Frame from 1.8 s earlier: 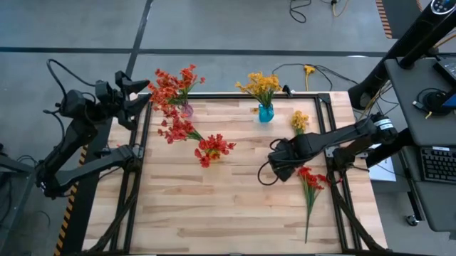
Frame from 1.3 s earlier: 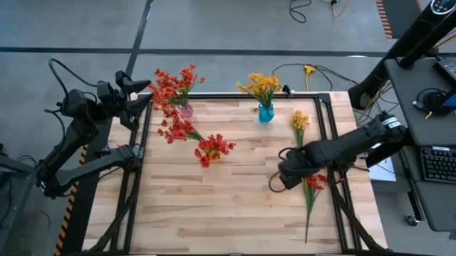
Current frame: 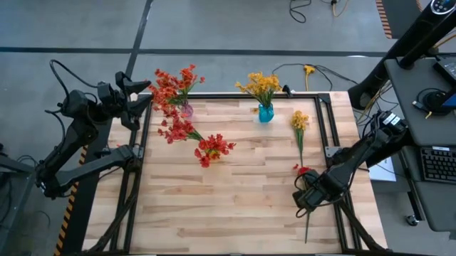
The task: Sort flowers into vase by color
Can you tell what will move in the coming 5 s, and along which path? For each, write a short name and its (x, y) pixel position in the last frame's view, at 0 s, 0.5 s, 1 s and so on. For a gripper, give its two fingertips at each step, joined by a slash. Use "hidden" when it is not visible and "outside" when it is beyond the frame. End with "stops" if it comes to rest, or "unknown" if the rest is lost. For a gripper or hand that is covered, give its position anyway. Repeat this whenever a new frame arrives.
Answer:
red flower bunch: (311, 189) (311, 189) (309, 189) (306, 190) (288, 179) (270, 166) (262, 170) (261, 181) (265, 181) (254, 184) (235, 194)
robot's left gripper: (153, 83)/(155, 95) (152, 83)/(155, 95) (150, 81)/(154, 92) (153, 83)/(157, 94) (147, 85)/(151, 96) (149, 95)/(150, 108) (150, 93)/(146, 107) (168, 100)/(164, 115) (173, 147)/(171, 163) (184, 179)/(184, 194) (201, 215)/(198, 230)
robot's right gripper: (307, 201)/(319, 197) (295, 202)/(308, 199) (302, 205)/(319, 201) (306, 203)/(308, 203) (298, 202)/(298, 202) (262, 168)/(262, 167) (251, 171)/(251, 170) (252, 177)/(252, 176) (253, 181)/(253, 181) (238, 182)/(238, 181) (227, 187)/(227, 187)

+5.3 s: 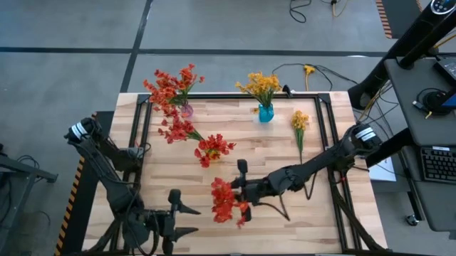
red flower bunch: (226, 201) (199, 185) (197, 160) (195, 161) (195, 159) (195, 159) (195, 160) (195, 161) (194, 159) (192, 149) (191, 149)
robot's left gripper: (201, 216)/(199, 230) (187, 182)/(190, 194) (184, 174)/(188, 185) (185, 175)/(188, 186) (185, 175)/(188, 186) (183, 168)/(188, 179) (198, 161)/(203, 172) (202, 148)/(208, 158) (203, 145)/(208, 153) (205, 144)/(207, 147) (205, 145)/(206, 147)
robot's right gripper: (217, 191)/(217, 191) (200, 172)/(200, 172) (199, 152)/(199, 151) (201, 151)/(201, 150) (201, 150)/(202, 150) (202, 151)/(202, 150) (202, 151)/(202, 150) (201, 153)/(202, 149) (201, 155)/(203, 147) (204, 165)/(206, 156) (222, 172)/(224, 162)

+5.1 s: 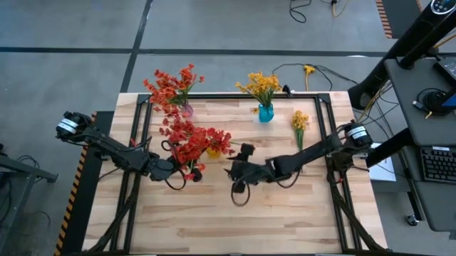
red flower bunch: (191, 149) (191, 149) (191, 148) (192, 146) (194, 146) (197, 147) (199, 149) (200, 151) (198, 153) stops
robot's left gripper: (205, 145)/(206, 147) (205, 145)/(207, 147) (206, 145)/(207, 147) (206, 143)/(207, 145) (208, 145)/(209, 146) (209, 145)/(211, 147) (209, 145)/(211, 147) (207, 143)/(214, 151) (195, 145)/(203, 156) (184, 149)/(191, 161) (175, 148)/(181, 161)
robot's right gripper: (224, 169)/(226, 160) (228, 153)/(231, 146) (229, 148)/(233, 141) (226, 145)/(229, 139) (225, 145)/(229, 139) (225, 146)/(228, 140) (225, 146)/(228, 140) (227, 148)/(231, 143) (229, 149)/(232, 143) (235, 150)/(238, 144) (254, 147)/(259, 142)

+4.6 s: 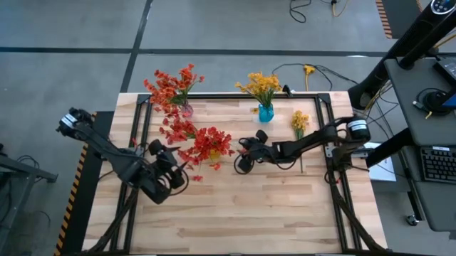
yellow flower bunch: (299, 129) (299, 129) (299, 129) (299, 129) (299, 129) (296, 130) (295, 129) (286, 124) (278, 104) (280, 85) (279, 79)
robot's left gripper: (181, 148)/(188, 160) (174, 147)/(180, 161) (171, 145)/(177, 159) (169, 143)/(175, 157) stops
robot's right gripper: (237, 149)/(240, 144) (262, 145)/(267, 141) (285, 138)/(292, 135) (292, 132)/(303, 129) (294, 134)/(304, 132) (295, 134)/(298, 134) (296, 134)/(297, 134) (286, 132)/(286, 132) (271, 117)/(272, 117) (273, 92)/(274, 91) (270, 85)/(271, 85)

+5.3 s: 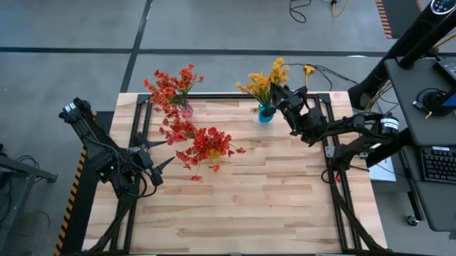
yellow flower bunch: (278, 77) (277, 78) (276, 78) (274, 80) (271, 82) (269, 83) (268, 88) (267, 93) stops
robot's left gripper: (168, 142)/(175, 156) (168, 142)/(175, 156) (168, 142)/(175, 156) (168, 142)/(175, 156) (168, 142)/(175, 156) (168, 142)/(175, 156) (168, 142)/(175, 156) (168, 142)/(175, 156) (168, 142)/(175, 156) (173, 155)/(176, 170) (171, 171)/(173, 189)
robot's right gripper: (271, 82)/(272, 82) (270, 83)/(271, 82) (270, 84)/(271, 84) (269, 85)/(269, 85) (267, 87)/(268, 87) (266, 88)/(268, 87) (261, 95)/(268, 90) (262, 101)/(272, 95) (263, 101)/(274, 94) (269, 106)/(280, 100) (268, 122)/(278, 114)

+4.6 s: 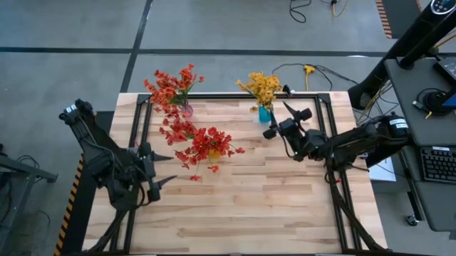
robot's left gripper: (174, 158)/(177, 174) (172, 176)/(175, 195) (199, 247)/outside (215, 230)/(204, 242) (185, 233)/(180, 241) (184, 215)/(184, 215) (174, 203)/(174, 203) (172, 194)/(172, 194) (169, 190)/(169, 190) (172, 188)/(172, 188) (171, 185)/(171, 185)
robot's right gripper: (270, 108)/(281, 101) (264, 130)/(273, 121) (264, 139)/(270, 129) (265, 145)/(270, 134) (266, 146)/(271, 135) (267, 148)/(271, 136) (281, 143)/(284, 132) (294, 139)/(297, 127) (300, 137)/(302, 127) (295, 143)/(297, 132) (305, 148)/(305, 135)

